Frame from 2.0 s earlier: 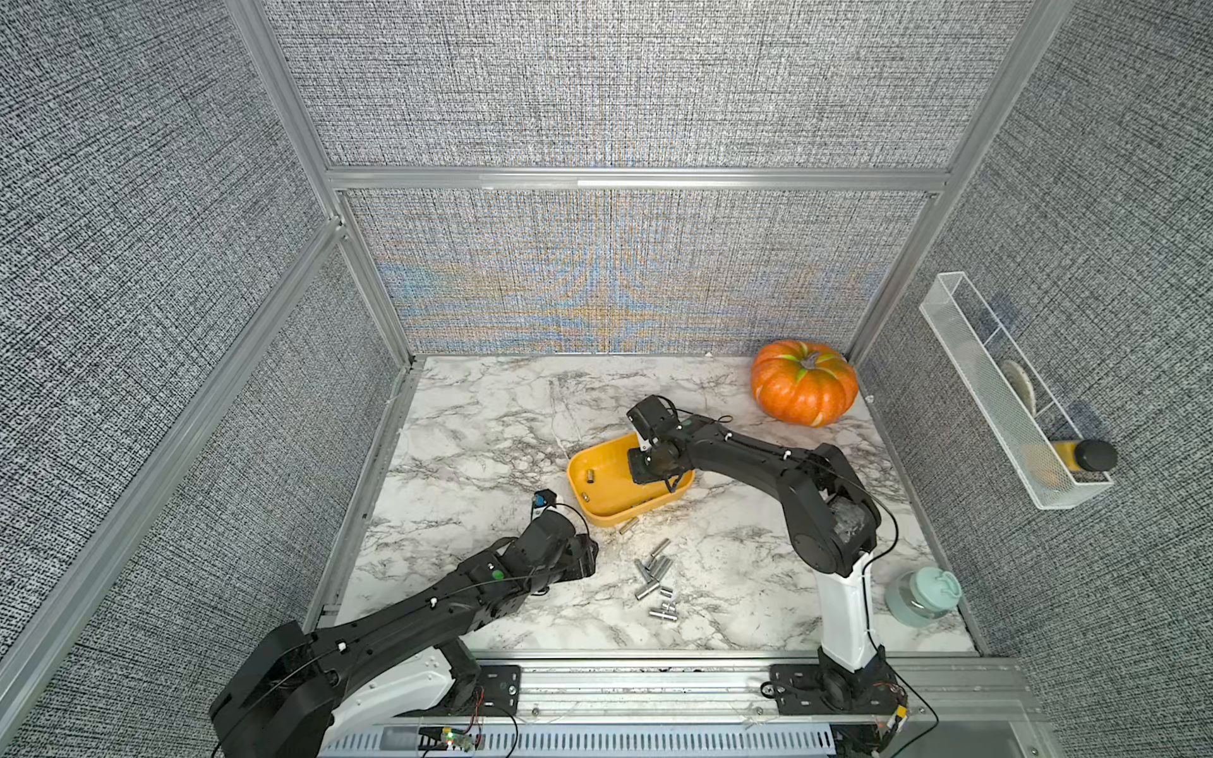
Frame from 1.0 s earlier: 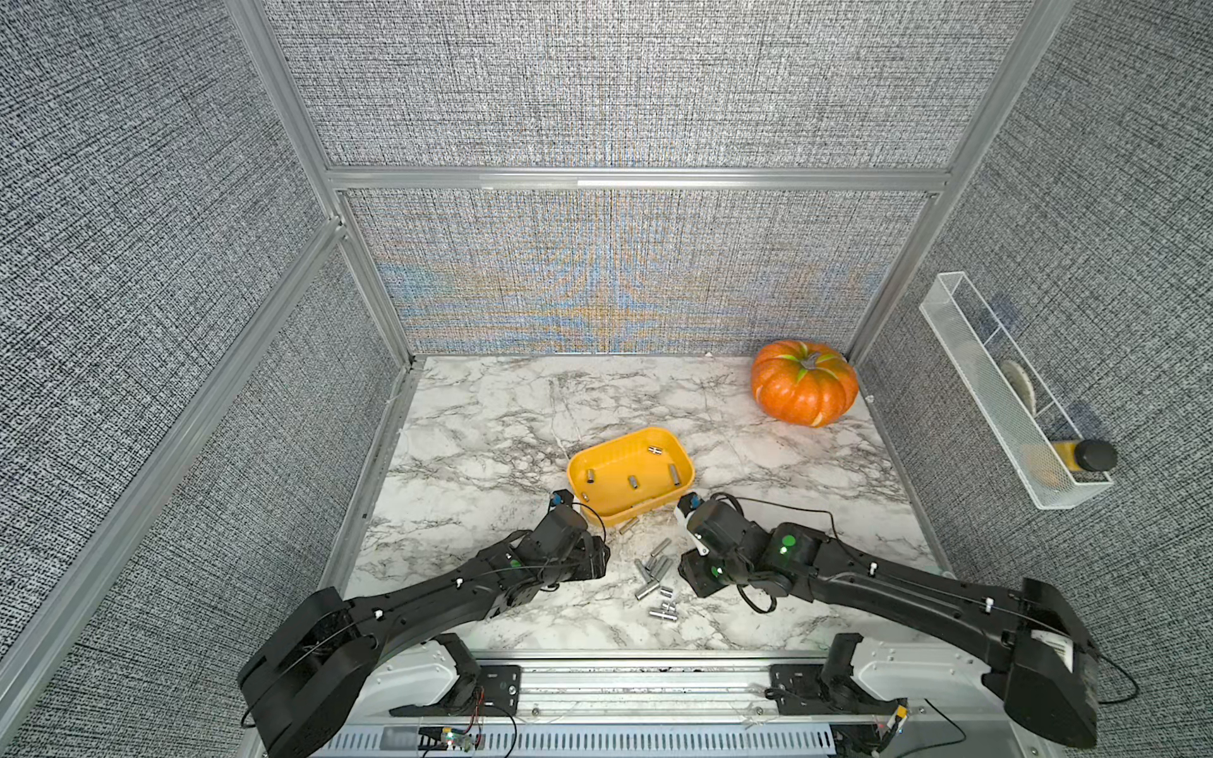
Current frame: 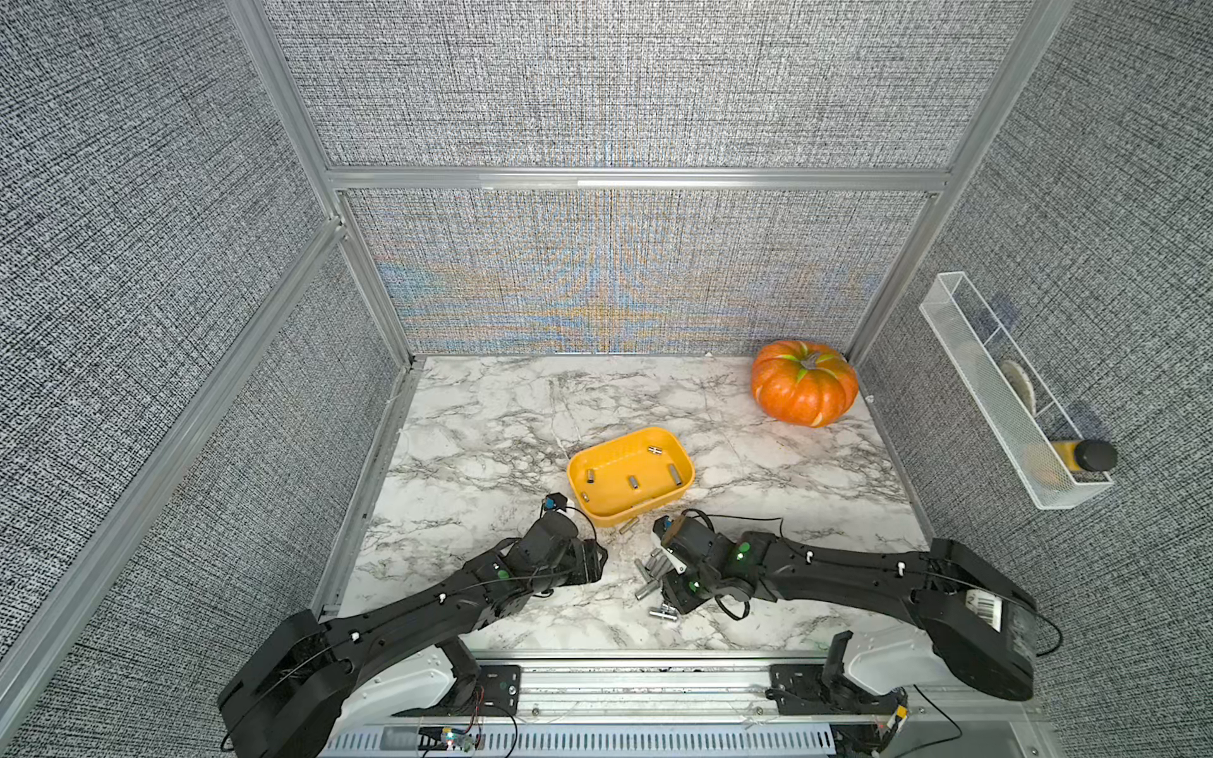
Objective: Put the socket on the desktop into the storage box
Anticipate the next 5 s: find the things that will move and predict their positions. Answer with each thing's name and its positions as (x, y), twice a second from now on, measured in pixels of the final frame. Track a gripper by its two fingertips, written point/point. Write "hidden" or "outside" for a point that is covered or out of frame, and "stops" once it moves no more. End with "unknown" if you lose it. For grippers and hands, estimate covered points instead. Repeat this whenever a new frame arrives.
robot's right gripper: (664, 595)/(678, 587) (662, 595)/(675, 586) (665, 593)/(674, 587) (689, 573)/(691, 572) (694, 461)/(700, 461) (652, 458)/(658, 457) (646, 462)/(663, 458) (665, 523)/(682, 513) (669, 604)/(683, 591) (666, 608)/(678, 597) (664, 606)/(674, 597)

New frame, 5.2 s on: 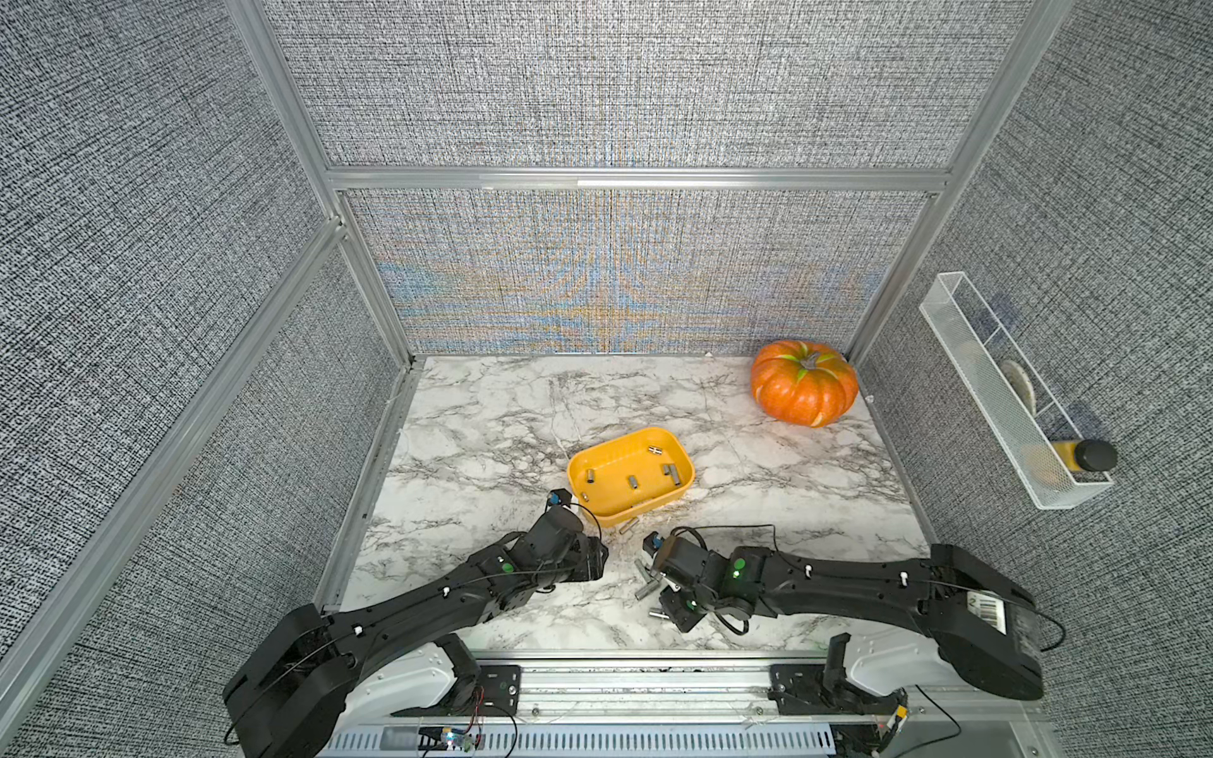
robot's right gripper: (665, 607)/(674, 598) (667, 605)/(676, 597) (684, 587)/(686, 586) (702, 459)/(707, 460) (641, 451)/(646, 451) (639, 463)/(655, 461) (655, 504)/(673, 498) (666, 608)/(683, 594) (661, 619)/(676, 603) stops

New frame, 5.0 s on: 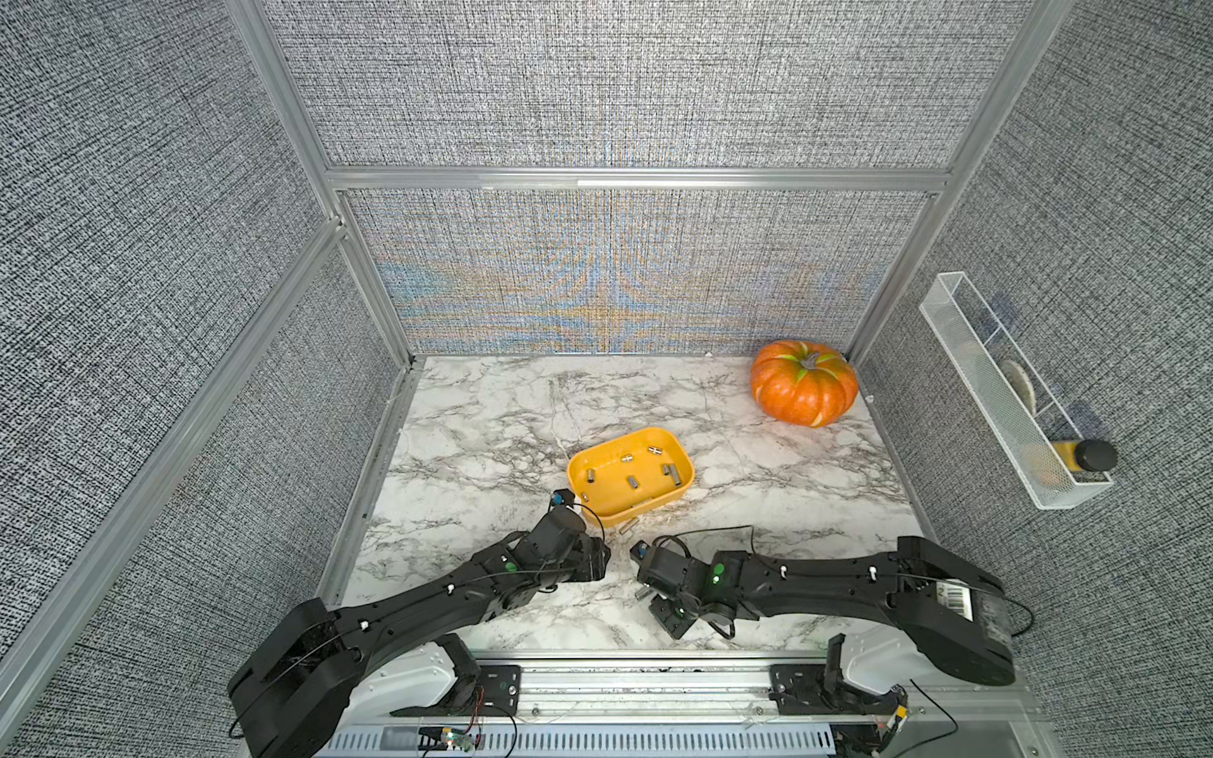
robot's left gripper: (578, 554)/(609, 553) (578, 555)/(608, 554) (580, 551)/(611, 552) (588, 556)/(618, 560) (609, 563)/(638, 574) (627, 570)/(650, 585) (640, 583)/(656, 598) (643, 589)/(654, 599) (646, 592)/(653, 601) (662, 572)/(669, 580) (625, 459)/(634, 461)
robot's right gripper: (659, 614)/(668, 604) (676, 580)/(682, 576) (657, 439)/(664, 440) (638, 456)/(645, 455) (639, 472)/(653, 470) (665, 454)/(682, 454) (727, 488)/(744, 492) (737, 503)/(754, 509) (741, 509)/(758, 514) (743, 511)/(760, 516) (735, 518)/(752, 523)

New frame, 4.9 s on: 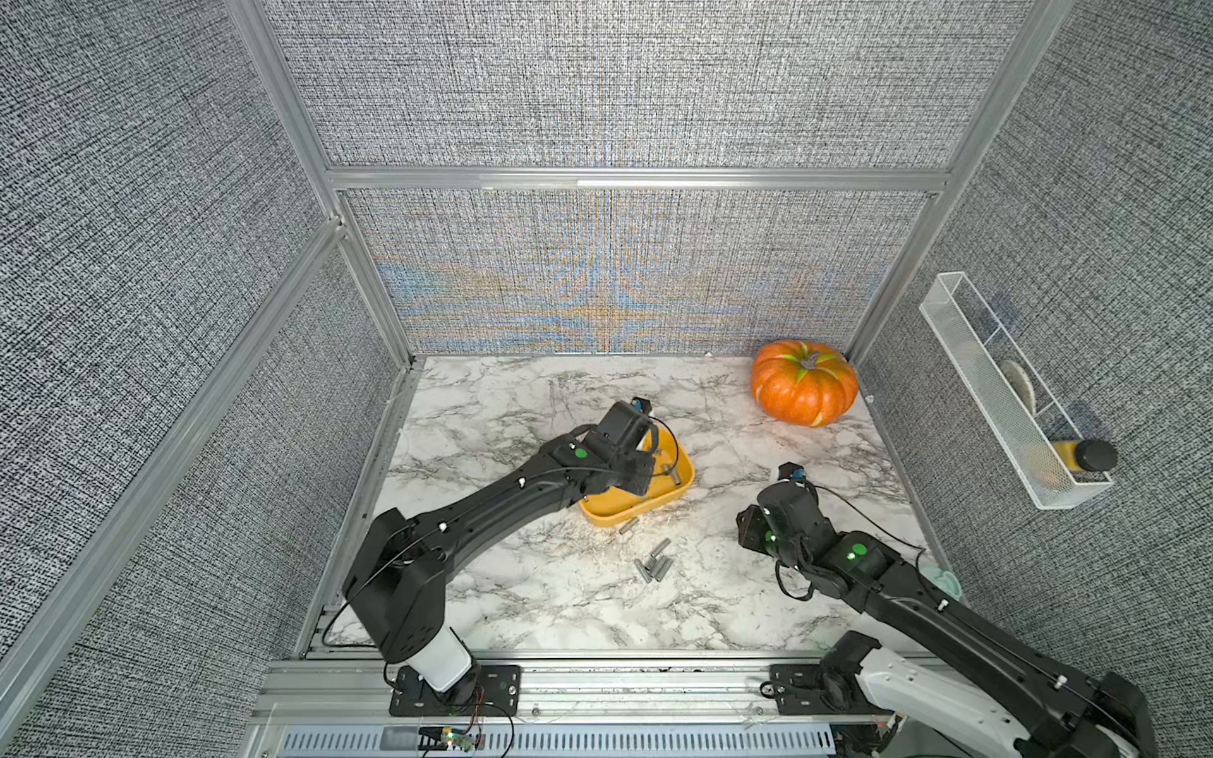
robot's left gripper: (636, 465)/(645, 468) (607, 469)/(627, 472) (596, 456)/(624, 460) (575, 520)/(604, 522) (563, 553)/(592, 553) (564, 559)/(593, 559) (565, 561)/(593, 561) (565, 561)/(594, 561) (568, 553)/(596, 553) stops
robot's right gripper: (738, 516)/(755, 521) (729, 523)/(746, 527) (677, 559)/(701, 552) (663, 574)/(687, 559) (658, 580)/(681, 561) (658, 582)/(680, 564) (663, 586)/(673, 577) (667, 582)/(671, 579) (687, 572)/(692, 569) (648, 474)/(653, 473) (629, 473)/(635, 472)

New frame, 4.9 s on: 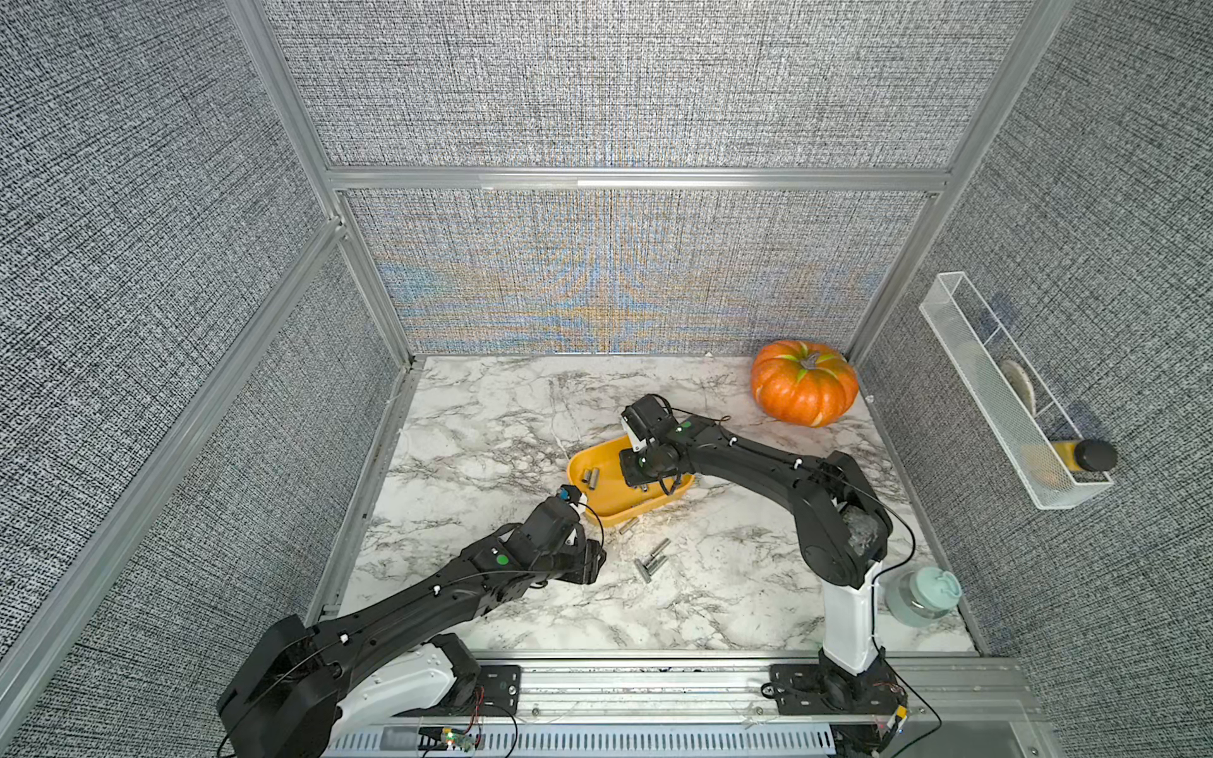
robot's left gripper: (576, 551)/(605, 557) (591, 547)/(618, 554) (623, 566)/(643, 574) (624, 574)/(642, 582) (608, 577)/(628, 582) stops
robot's right gripper: (629, 472)/(634, 471) (641, 469)/(653, 467) (692, 484)/(705, 484) (685, 574)/(708, 566) (662, 590)/(684, 577) (653, 580)/(676, 567) (646, 573)/(669, 561) (656, 581)/(676, 570) stops

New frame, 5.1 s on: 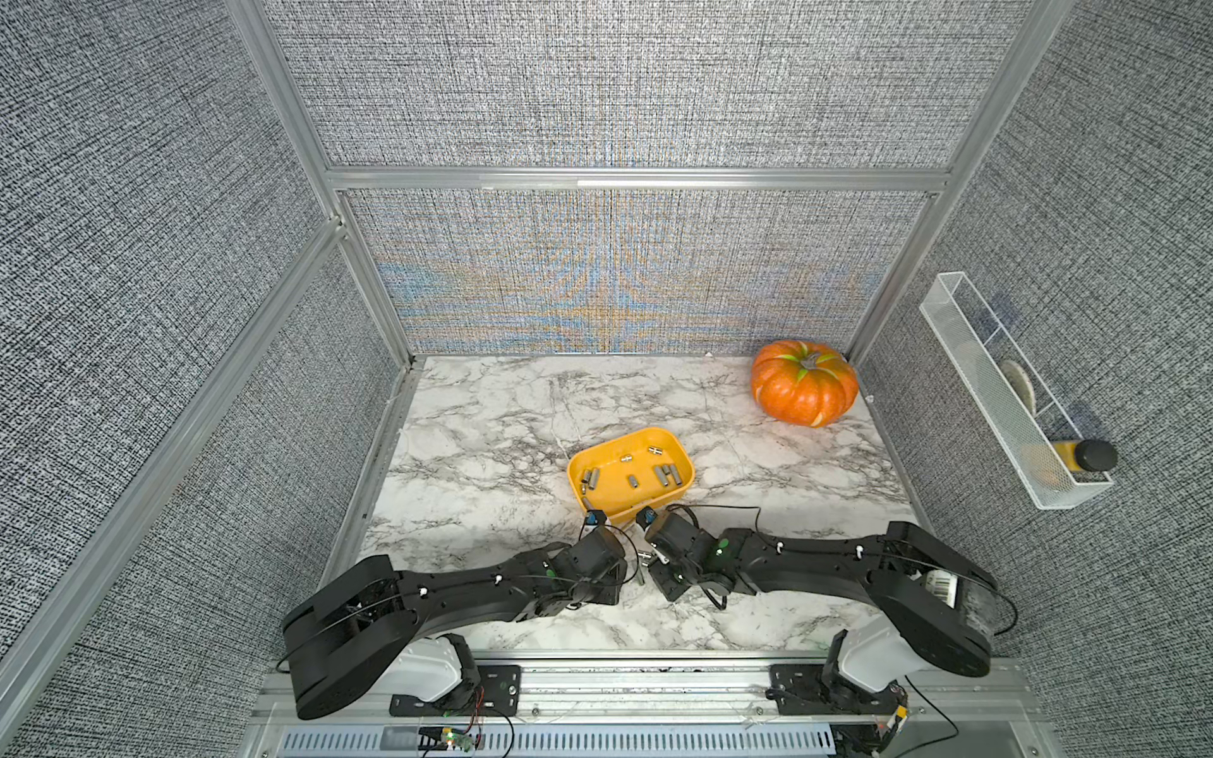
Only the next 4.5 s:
short silver socket: (633, 481) (633, 481) (633, 481) (633, 481) (630, 481) (608, 481) (601, 481) (601, 481) (601, 481) hidden
robot's left gripper: (602, 578)/(621, 580) (591, 577)/(612, 577) (589, 569)/(611, 568) (593, 561)/(617, 562) (609, 562)/(637, 566) (629, 571)/(653, 576) (634, 574)/(650, 578) (637, 575)/(639, 576) (636, 543)/(642, 544) (608, 476)/(613, 476)
robot's right gripper: (654, 578)/(669, 565) (654, 573)/(657, 570) (670, 572)/(674, 569) (648, 484)/(652, 483) (642, 467)/(654, 466) (686, 478)/(700, 478) (723, 517)/(738, 519) (730, 532)/(745, 534) (725, 540)/(740, 542) (693, 557)/(718, 553)

